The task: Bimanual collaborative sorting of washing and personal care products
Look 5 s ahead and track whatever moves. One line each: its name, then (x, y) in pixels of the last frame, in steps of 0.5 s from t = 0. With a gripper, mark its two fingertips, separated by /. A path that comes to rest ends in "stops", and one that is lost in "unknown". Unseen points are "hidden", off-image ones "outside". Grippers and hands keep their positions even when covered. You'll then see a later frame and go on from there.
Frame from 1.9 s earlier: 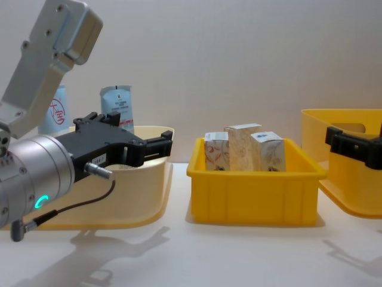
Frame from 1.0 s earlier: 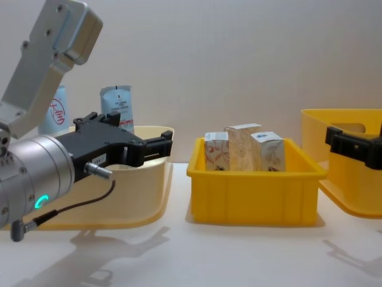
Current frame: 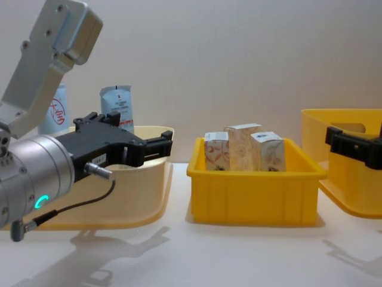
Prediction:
blue and white cleanser tube: (119, 142) (119, 142) (119, 142) (119, 142) (119, 142) (119, 142) (120, 142) (121, 136) (126, 111) (138, 70) (176, 52)
left gripper: (115, 118)/(168, 142) (115, 117)/(168, 142) (91, 120)/(144, 135) (81, 117)/(133, 126) (90, 117)/(138, 123) (100, 118)/(144, 120) (113, 118)/(139, 119) (119, 111)/(135, 112) (121, 85)/(137, 84) (131, 43)/(147, 40) (168, 20)/(184, 15)

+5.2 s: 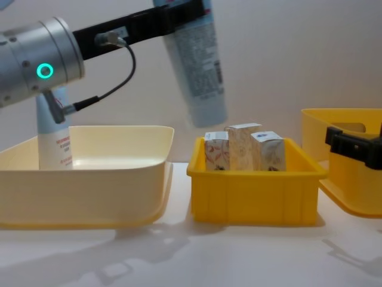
blue and white cleanser tube: (194, 47) (250, 53) (266, 55) (280, 57) (282, 58) (283, 58) (283, 58) (282, 59) (280, 61) (283, 61) (295, 60)
left gripper: (186, 13)/(201, 7) (245, 11)/(261, 6) (262, 11)/(279, 6) (276, 12)/(294, 7) (279, 12)/(296, 7) (280, 13)/(297, 7) (280, 13)/(297, 7) (280, 13)/(297, 7) (277, 12)/(300, 7) (266, 12)/(308, 5) (248, 11)/(316, 3)
right gripper: (329, 136)/(381, 128) (328, 136)/(381, 127) (331, 124)/(380, 120) (338, 111)/(379, 112) (351, 92)/(381, 92) (334, 79)/(365, 78) (300, 88)/(334, 82) (276, 98)/(309, 87) (269, 99)/(293, 90) (272, 99)/(290, 91) (285, 98)/(302, 91)

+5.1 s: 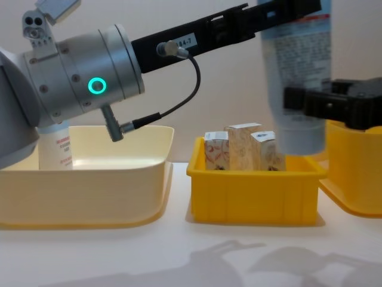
blue and white cleanser tube: (297, 60) (356, 51) hidden hidden hidden (381, 69) (381, 138) stops
left gripper: (245, 11)/(318, 2) (245, 11)/(318, 2) (245, 11)/(318, 2) (245, 11)/(318, 2) (245, 11)/(318, 2) (245, 11)/(318, 2) (245, 11)/(318, 2) (245, 11)/(318, 2) (245, 11)/(318, 2) (246, 22)/(311, 14) (247, 34)/(303, 29)
right gripper: (287, 98)/(304, 91) (346, 87)/(363, 82) outside outside outside outside (373, 100)/(381, 99) (373, 93)/(381, 92) (373, 86)/(381, 85) (372, 78)/(381, 77) (371, 70)/(381, 68)

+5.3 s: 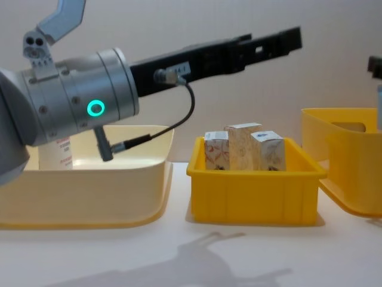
patterned carton with blue logo on top: (268, 169) (268, 169) (268, 169) (268, 169) (268, 169) (268, 169) (268, 169) (268, 169) (268, 168) (265, 168) (268, 149)
left gripper: (248, 42)/(298, 38) (211, 77)/(261, 82) (174, 102)/(224, 115) (138, 113)/(189, 133) (122, 117)/(174, 141) (118, 118)/(171, 142) (115, 118)/(168, 142) stops
right gripper: (371, 65)/(381, 63) (346, 107)/(381, 101) (329, 136)/(381, 128) (329, 136)/(381, 128) (316, 137)/(369, 127) (296, 137)/(347, 126) (276, 138)/(325, 125) (255, 145)/(301, 131) (243, 151)/(285, 137) (244, 153)/(277, 141) (253, 133)/(278, 126)

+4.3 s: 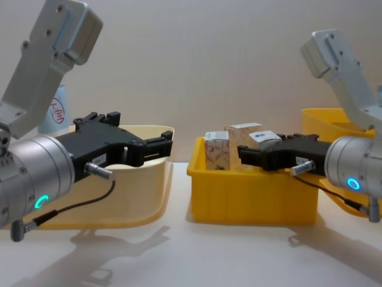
patterned carton with blue logo on top: (267, 168) (263, 167) (275, 123) (285, 87) hidden hidden hidden hidden hidden hidden hidden
right gripper: (241, 154)/(281, 140) (248, 151)/(273, 143) (261, 106)/(285, 99) (271, 70)/(295, 64) outside outside outside outside outside outside outside

